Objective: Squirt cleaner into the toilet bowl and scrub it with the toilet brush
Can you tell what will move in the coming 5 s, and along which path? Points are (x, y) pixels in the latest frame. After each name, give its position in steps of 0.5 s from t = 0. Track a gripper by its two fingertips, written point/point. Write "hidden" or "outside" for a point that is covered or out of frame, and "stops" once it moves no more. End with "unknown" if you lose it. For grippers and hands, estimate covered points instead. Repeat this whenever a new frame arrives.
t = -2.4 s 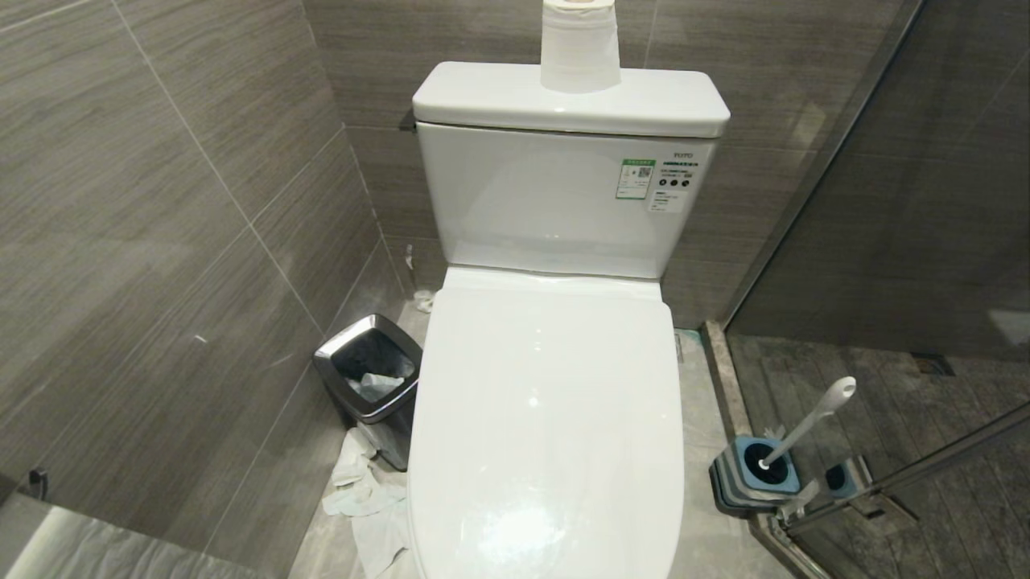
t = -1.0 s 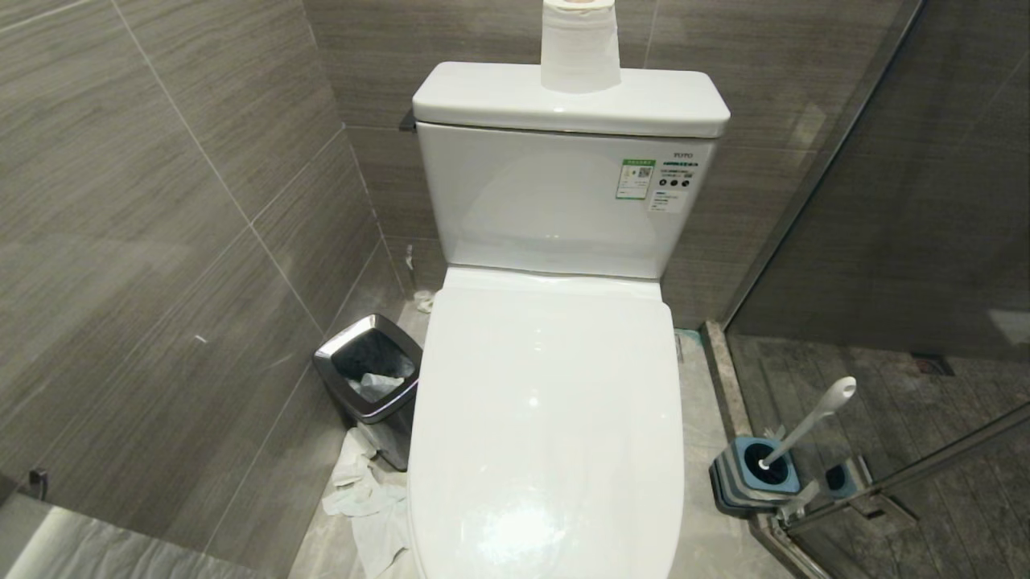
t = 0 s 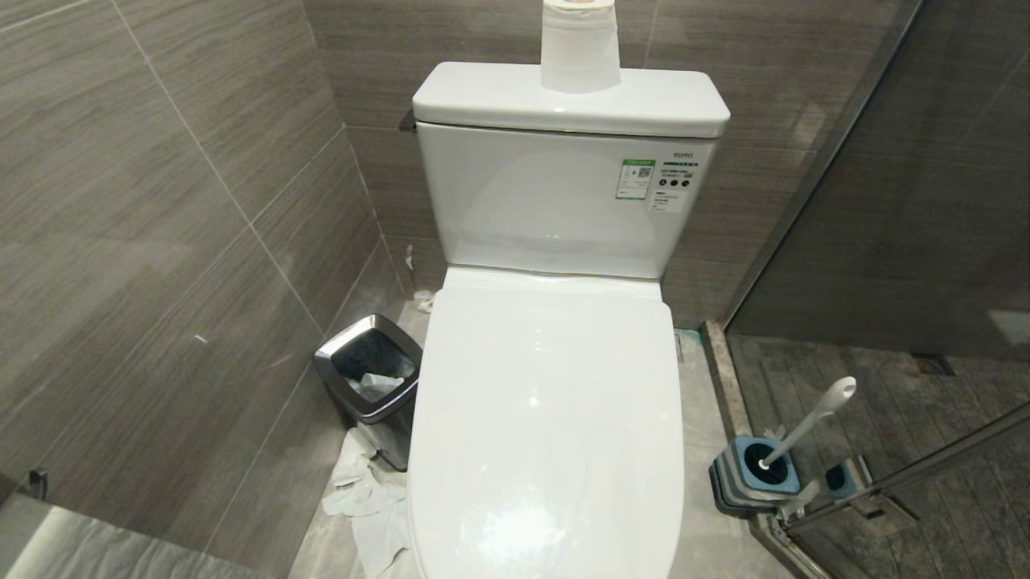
robot's left gripper: outside outside outside outside outside outside outside (16, 350)/(20, 351) (158, 334)/(161, 335) (255, 308)/(257, 308) (320, 305)/(322, 306)

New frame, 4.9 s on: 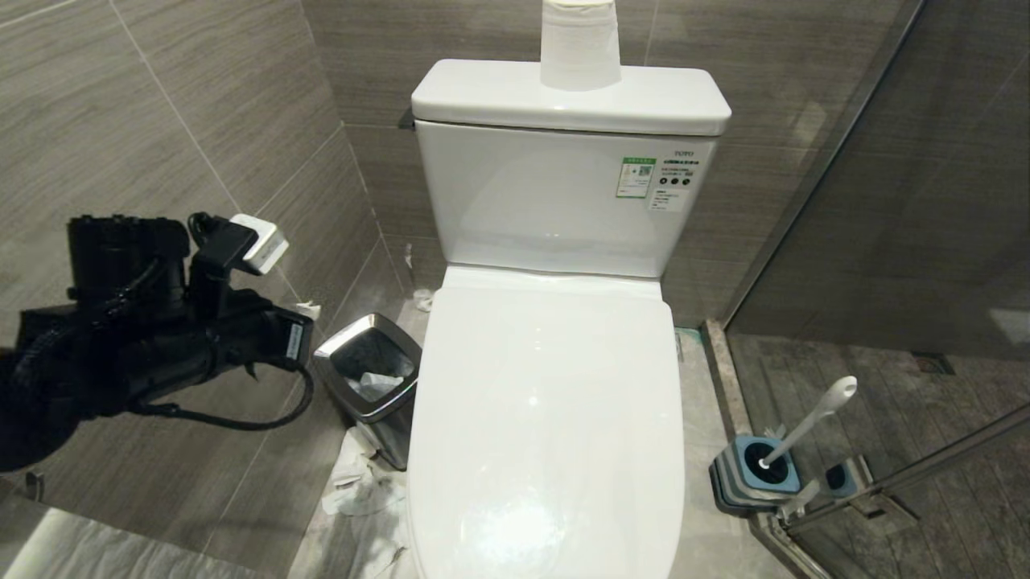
robot's left gripper: (312, 304)/(314, 304) (378, 320)/(380, 321) (402, 320)/(403, 319) (395, 336)/(395, 336) (355, 362)/(355, 361) (339, 398)/(339, 390) (333, 426)/(328, 406) (329, 419)/(328, 402) (341, 428)/(338, 415) (361, 428)/(362, 428) (355, 426)/(356, 424)

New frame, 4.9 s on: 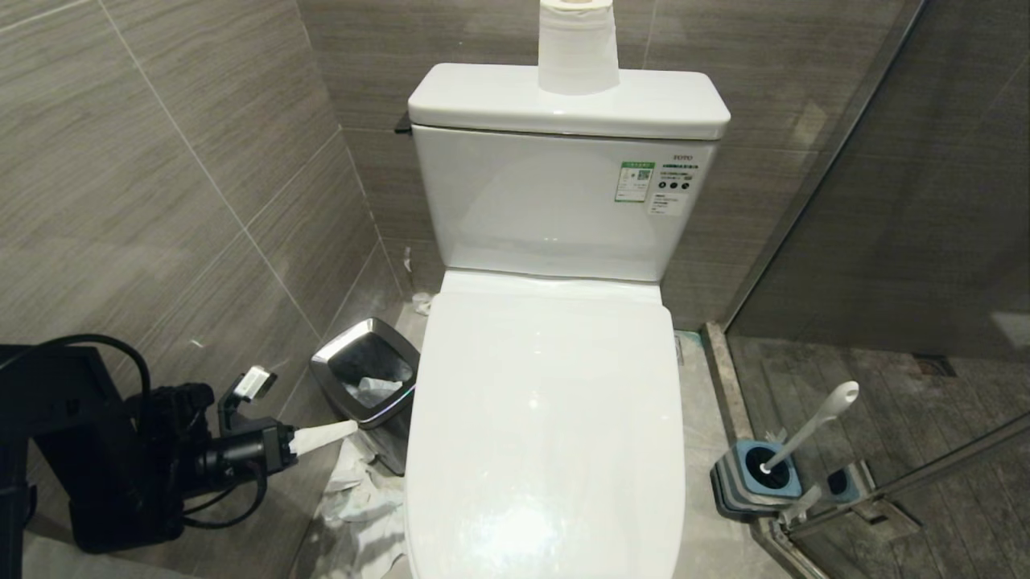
robot's left gripper: (356, 426)/(357, 425) (354, 418)/(356, 413) (354, 406)/(357, 405) (356, 409)/(358, 405) (357, 413)/(359, 410) (370, 419)/(374, 425) (374, 420)/(378, 427) (369, 419)/(373, 424) (352, 415)/(341, 395) (353, 416)/(333, 397) (346, 418)/(322, 400)

